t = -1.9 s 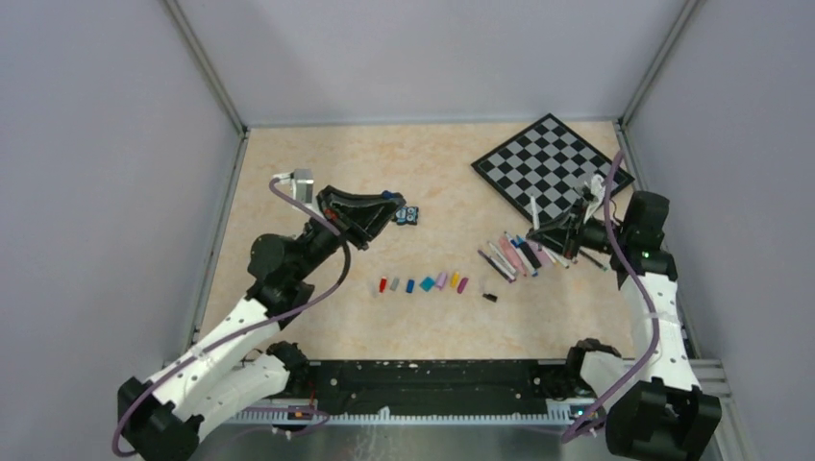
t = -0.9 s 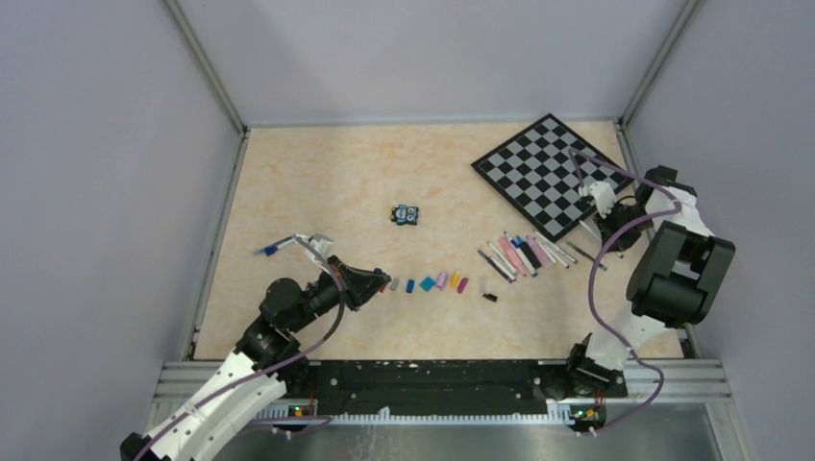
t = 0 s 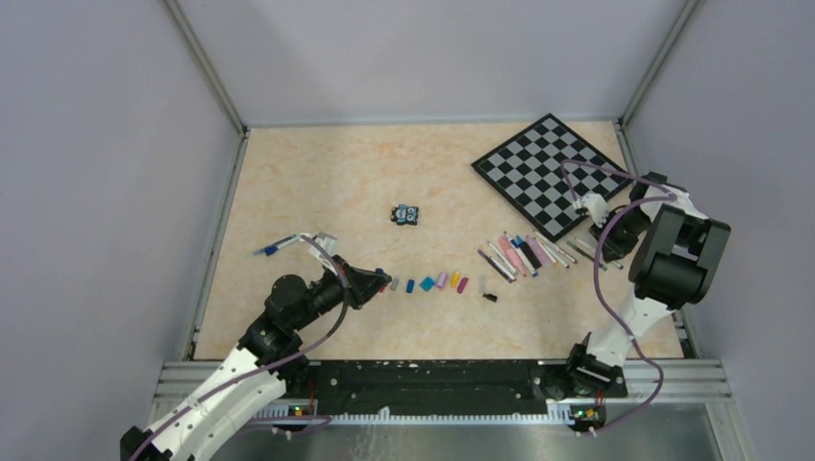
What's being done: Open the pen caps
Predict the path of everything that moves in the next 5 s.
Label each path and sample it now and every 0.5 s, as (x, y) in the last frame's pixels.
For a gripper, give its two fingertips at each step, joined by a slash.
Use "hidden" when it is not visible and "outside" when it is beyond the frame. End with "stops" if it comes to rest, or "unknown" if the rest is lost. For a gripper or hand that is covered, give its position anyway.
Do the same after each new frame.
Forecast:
dark blue marker cap: (381, 273) (381, 273) (382, 275) hidden hidden hidden hidden hidden hidden hidden (495, 290)
robot's left gripper: (389, 276)/(389, 276) (389, 276)/(389, 276) (390, 278)/(390, 278) (394, 290)/(394, 290) (394, 305)/(394, 305) (412, 293)/(412, 293) (478, 287)/(478, 287) (500, 283)/(501, 283) (500, 280)/(504, 280) (499, 277)/(503, 277) (419, 243)/(450, 251)
robot's right gripper: (606, 260)/(608, 258) (602, 259)/(605, 255) (599, 251)/(601, 247) (565, 236)/(568, 231) (524, 258)/(533, 246) (528, 249)/(539, 237) (531, 247)/(542, 235) (535, 244)/(548, 232) stops

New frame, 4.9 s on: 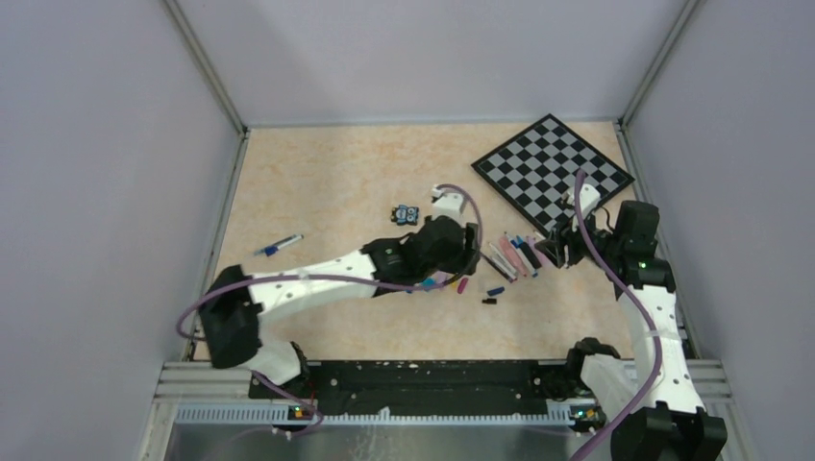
robot's left gripper: (453, 249)/(477, 254) (332, 238)/(366, 231) (298, 243)/(316, 218) (283, 255)/(292, 233) (280, 253)/(286, 236) (278, 241)/(283, 229) (279, 240)/(283, 230) (276, 241)/(280, 232) (260, 245)/(277, 216) (263, 262)/(278, 232) (260, 269)/(274, 238)

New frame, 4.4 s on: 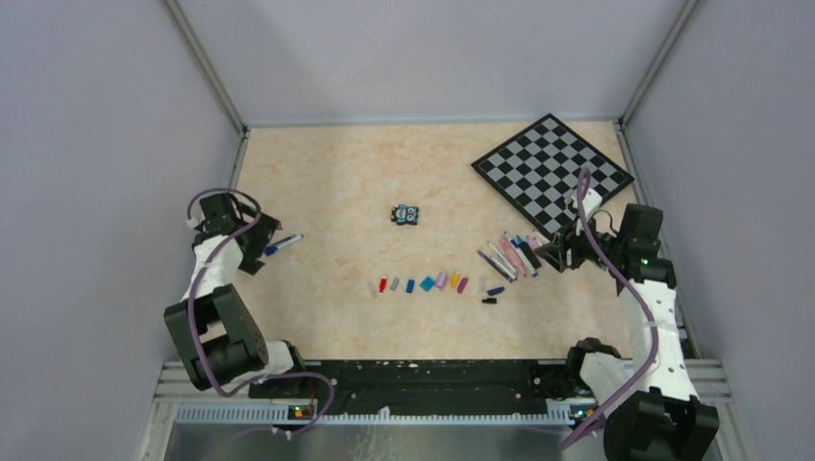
thin blue pen: (275, 243) (275, 243) (275, 243) (275, 243) (275, 243) (275, 243) (276, 244) (279, 246) (292, 247) (307, 243) (336, 241)
white marker with blue cap: (284, 243) (284, 243) (284, 243) (284, 243) (284, 243) (284, 243) (285, 244) (289, 247) (307, 252) (319, 258) (321, 259)
robot's left gripper: (264, 260)/(279, 230) (262, 270)/(277, 239) (252, 271)/(264, 240) (249, 269)/(260, 242) (254, 265)/(263, 243) (256, 261)/(263, 243) (260, 257)/(264, 247) (269, 255)/(270, 250) (288, 250)/(289, 247) (306, 243)/(306, 242) (313, 224)/(313, 224)
robot's right gripper: (536, 248)/(548, 237) (531, 250)/(542, 238) (530, 251)/(541, 238) (528, 254)/(539, 240) (526, 257)/(536, 244) stops

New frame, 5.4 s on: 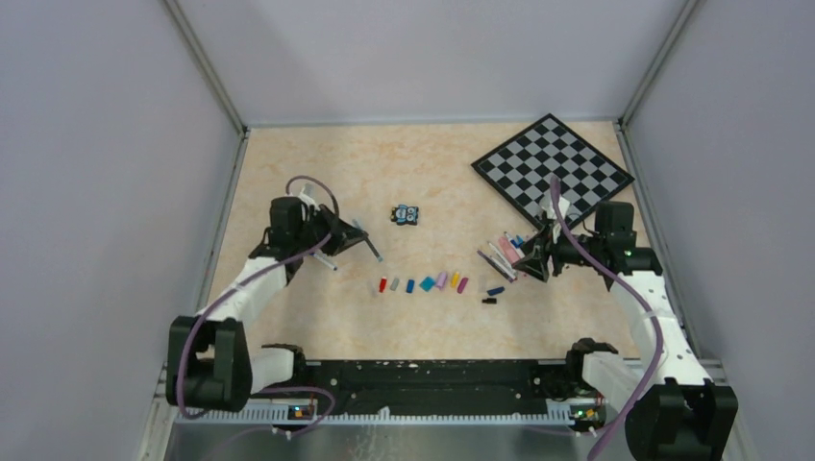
thin blue pen: (367, 239) (431, 249) (475, 250) (488, 251) (489, 255) (488, 260) (488, 265) stops
translucent pen cap: (357, 225) (423, 231) (468, 229) (481, 229) (481, 233) (480, 238) (479, 242) (480, 244) (481, 244) (461, 224) (404, 167)
robot's left gripper: (365, 234)/(365, 234) (434, 251)/(434, 251) (485, 247)/(485, 247) (491, 249)/(491, 249) (462, 238)/(481, 255) (453, 233)/(464, 258) (485, 239)/(487, 251) (486, 246)/(486, 246) (490, 246)/(490, 246) (472, 212)/(472, 212) (405, 155)/(405, 155)
robot's right gripper: (512, 264)/(519, 248) (498, 271)/(501, 256) (491, 268)/(493, 253) (488, 262)/(488, 262) (487, 269)/(487, 269) (489, 275)/(488, 274) (486, 277)/(485, 277) (486, 284)/(483, 276) (485, 283)/(483, 273) (482, 265)/(482, 265) (486, 273)/(487, 273)

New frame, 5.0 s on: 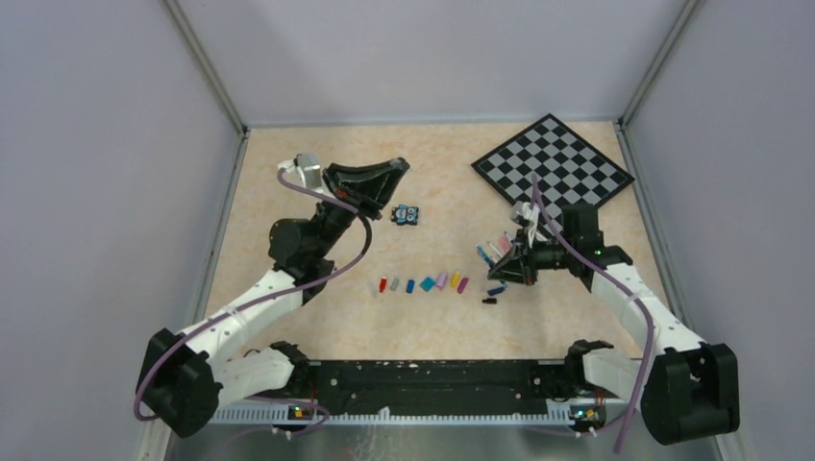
thin blue pen: (492, 266) (530, 253) (593, 247) (615, 241) (609, 244) (601, 248) stops
translucent pen cap: (400, 163) (401, 249) (407, 277) (409, 283) (409, 283) (410, 284) (411, 286) (414, 290) hidden hidden hidden
robot's left gripper: (405, 160)/(405, 160) (408, 255)/(408, 255) (413, 283)/(413, 283) (413, 284)/(413, 284) (414, 285)/(414, 285) (414, 285)/(414, 285) (414, 284)/(414, 284) (426, 295)/(426, 295) (466, 303)/(466, 303) (502, 293)/(502, 293) (503, 275)/(503, 275)
robot's right gripper: (488, 273)/(488, 272) (525, 261)/(525, 260) (589, 256)/(590, 255) (618, 249)/(619, 248) (605, 250)/(606, 250) (602, 252)/(606, 249) (602, 250)/(607, 246) (598, 239)/(603, 234) (543, 242)/(549, 236) (548, 230)/(556, 226) (552, 227)/(561, 223)

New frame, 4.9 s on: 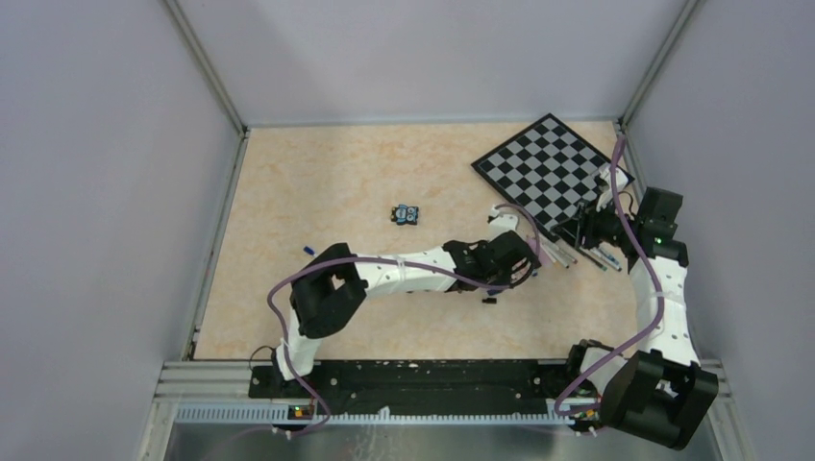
robot's left gripper: (505, 276)/(505, 276) (500, 271)/(500, 271) (495, 273)/(496, 273) (491, 268)/(494, 267) (477, 256)/(486, 255) (362, 259)/(393, 257) (318, 268)/(344, 255) (313, 272)/(328, 260) (319, 268)/(330, 260) (323, 264)/(327, 261) (326, 262)/(326, 262)

